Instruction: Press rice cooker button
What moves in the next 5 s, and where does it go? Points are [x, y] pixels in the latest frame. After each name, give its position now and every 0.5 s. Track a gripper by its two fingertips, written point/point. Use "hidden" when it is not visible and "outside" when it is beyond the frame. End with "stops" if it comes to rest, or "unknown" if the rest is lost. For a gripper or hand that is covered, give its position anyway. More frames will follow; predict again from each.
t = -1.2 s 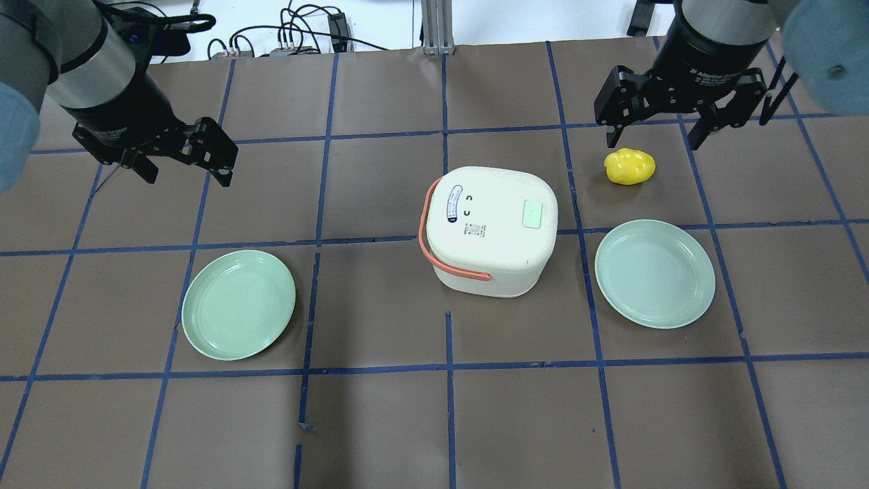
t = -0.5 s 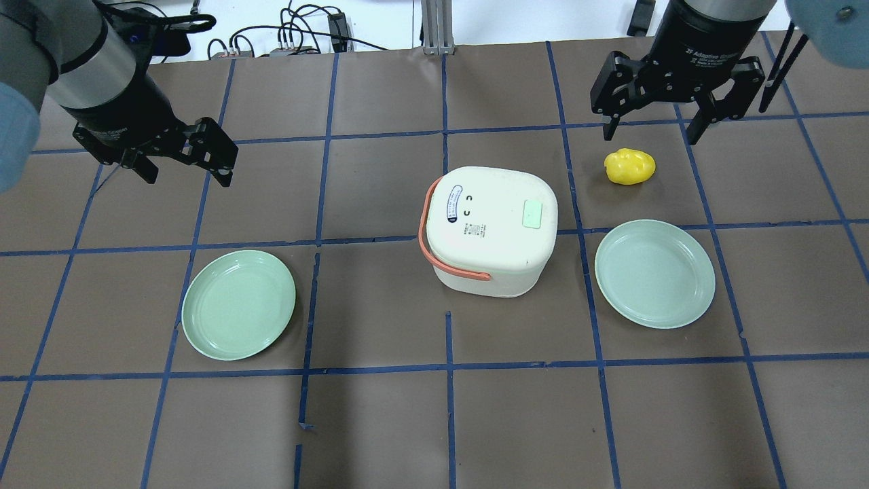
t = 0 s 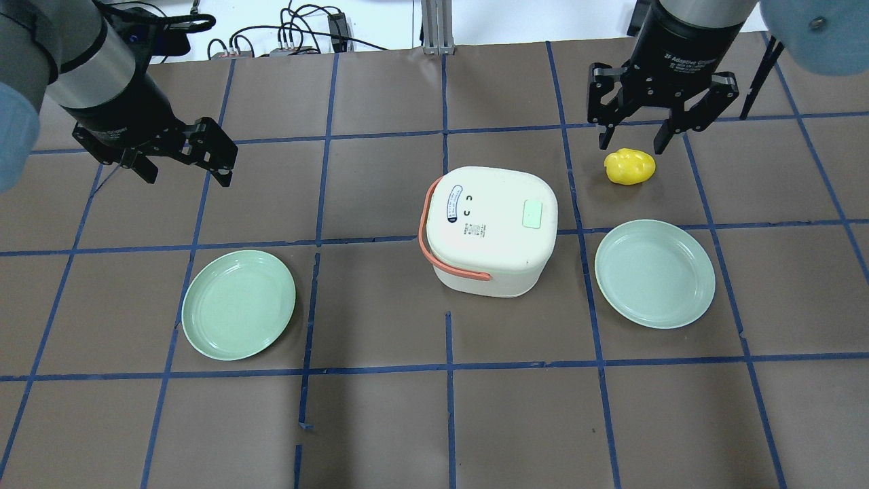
robot's right gripper: [603, 142]/[660, 147] [591, 160]/[598, 160] [557, 189]/[557, 189] [546, 195]/[546, 195] [541, 198]/[541, 198] [538, 202]/[538, 202] [536, 208]/[536, 208] [532, 210]/[533, 210] [532, 213]/[533, 213] [532, 204]/[532, 204] [535, 174]/[536, 174]

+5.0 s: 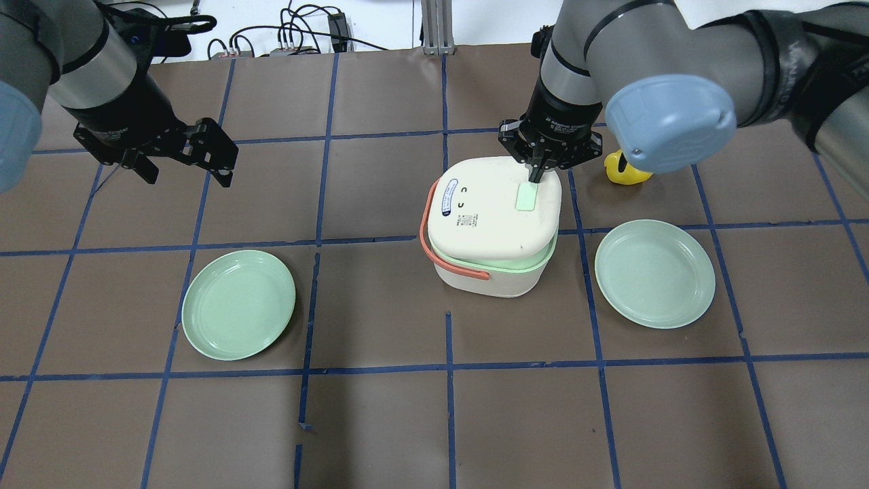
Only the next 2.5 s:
white rice cooker lid: [494, 209] [469, 187] [437, 173] stops
robot's right gripper: [535, 174]/[536, 174] [575, 145]/[575, 145] [627, 137]/[650, 135] [608, 140]/[679, 133] [606, 142]/[678, 139] [603, 133]/[677, 131]

